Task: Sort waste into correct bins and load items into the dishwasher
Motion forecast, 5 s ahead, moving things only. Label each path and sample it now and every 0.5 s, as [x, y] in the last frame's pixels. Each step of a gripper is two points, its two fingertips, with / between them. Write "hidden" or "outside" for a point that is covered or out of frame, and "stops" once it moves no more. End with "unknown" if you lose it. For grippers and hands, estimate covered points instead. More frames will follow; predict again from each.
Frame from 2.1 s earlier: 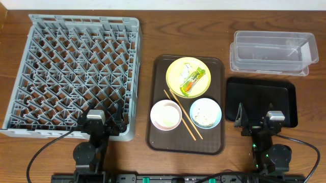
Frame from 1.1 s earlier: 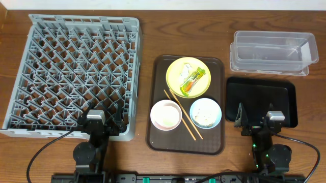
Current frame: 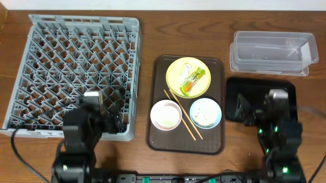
green and yellow snack wrapper: [193, 82] [193, 82] [193, 82] [193, 82] [193, 83] [198, 79] [227, 58] hidden hidden [260, 58] [260, 58]
robot's right gripper: [240, 93]/[266, 95] [232, 71]/[257, 74] [211, 67]/[235, 69] [191, 60]/[216, 60] [183, 80]/[201, 82] [193, 88]/[193, 88] [225, 51]/[225, 51] [257, 40]/[261, 44] [229, 36]/[251, 46] [180, 65]/[199, 64] [185, 75]/[189, 75]

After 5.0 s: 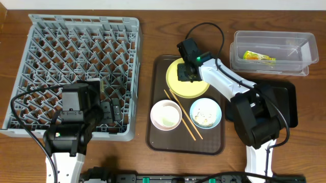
light blue bowl: [205, 113] [205, 113] [205, 113] [205, 113] [205, 113] [205, 113] [205, 113] [206, 113] [206, 112] [206, 111] [219, 97]
robot's right gripper: [185, 75]/[189, 75] [208, 55]/[208, 55] [260, 36]/[263, 38] [248, 39]/[272, 49] [215, 80]/[236, 80] [189, 109]/[204, 105] [186, 117]/[195, 114] [187, 115]/[194, 114] [188, 115]/[191, 114] [193, 113]/[193, 113] [204, 93]/[204, 93]

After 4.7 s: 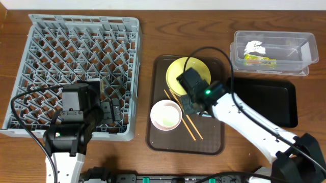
light blue bowl: [208, 102] [227, 94] [241, 90] [245, 92] [252, 89] [268, 90] [268, 88] [263, 86] [249, 81] [227, 74] [205, 67]
leftover rice and food scraps: hidden hidden [243, 96] [248, 103] [249, 108] [252, 106] [256, 106] stops
robot's right gripper: [193, 104]/[193, 104] [216, 88]/[216, 88] [233, 85]/[233, 85] [243, 86]/[243, 86] [257, 83]/[257, 83] [275, 84]/[275, 84] [276, 84]/[276, 84] [266, 81]/[266, 81] [265, 81]/[265, 81] [237, 71]/[237, 71] [195, 69]/[195, 69]

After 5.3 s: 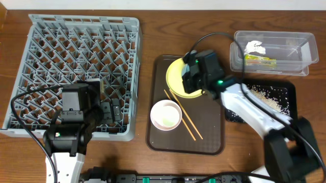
light blue bowl: [194, 72] hidden hidden hidden [188, 78] stops
white cup: [168, 116] [168, 116] [168, 116] [168, 116] [171, 112] [181, 88] [171, 79] [164, 80] [163, 80] [165, 80] [168, 79]
robot's left gripper: [94, 105]/[119, 104] [94, 105]/[119, 104] [94, 105]/[119, 104] [94, 105]/[119, 104] [94, 105]/[119, 104] [100, 101]/[125, 100] [136, 80]/[151, 85] [151, 75]/[157, 86] [166, 79]/[169, 91] stops
robot's right gripper: [183, 79]/[183, 79] [176, 90]/[183, 87] [168, 99]/[177, 95] [173, 114]/[179, 112] [176, 114]/[176, 114] [187, 88]/[187, 88] [179, 74]/[179, 74] [169, 76]/[169, 76] [169, 77]/[169, 77] [172, 77]/[172, 77] [175, 77]/[175, 77]

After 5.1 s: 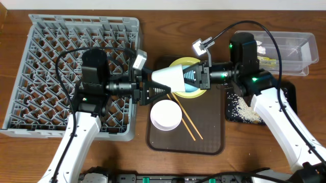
white cup: [169, 78] [170, 77] [169, 72] [162, 65] [129, 70] [87, 84] [78, 98] [87, 106] [90, 105] stops
robot's left gripper: [167, 77]/[170, 89] [166, 76]/[169, 88] [165, 73]/[169, 83] [162, 70]/[168, 80] [126, 70]/[137, 71] [74, 101]/[89, 92] [72, 111]/[87, 102] [77, 115]/[92, 105] [74, 106]/[96, 92] [131, 96]/[156, 98] [169, 105]/[189, 115]
robot's right gripper: [176, 76]/[176, 76] [177, 75]/[177, 75] [177, 74]/[179, 73] [186, 72]/[190, 71] [202, 77]/[208, 78] [222, 79]/[231, 80] [227, 81]/[236, 82] [227, 82]/[237, 83] [225, 82]/[239, 84] [237, 83]/[255, 87] [241, 83]/[259, 88]

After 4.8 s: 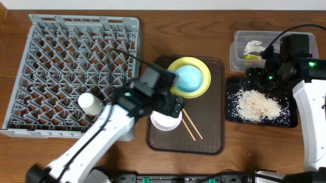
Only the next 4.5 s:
pale pink bowl: [166, 115] [166, 115] [166, 115] [164, 114] hidden hidden hidden [123, 71] [112, 65] [102, 65]
robot's left gripper: [160, 96]/[182, 105] [174, 117]/[187, 125] [174, 117]/[181, 121] [174, 119]/[178, 122] [174, 121]/[175, 122] [177, 103]/[178, 104] [162, 89]/[163, 89] [130, 66]/[131, 66] [107, 55]/[107, 55] [95, 57]/[95, 56]

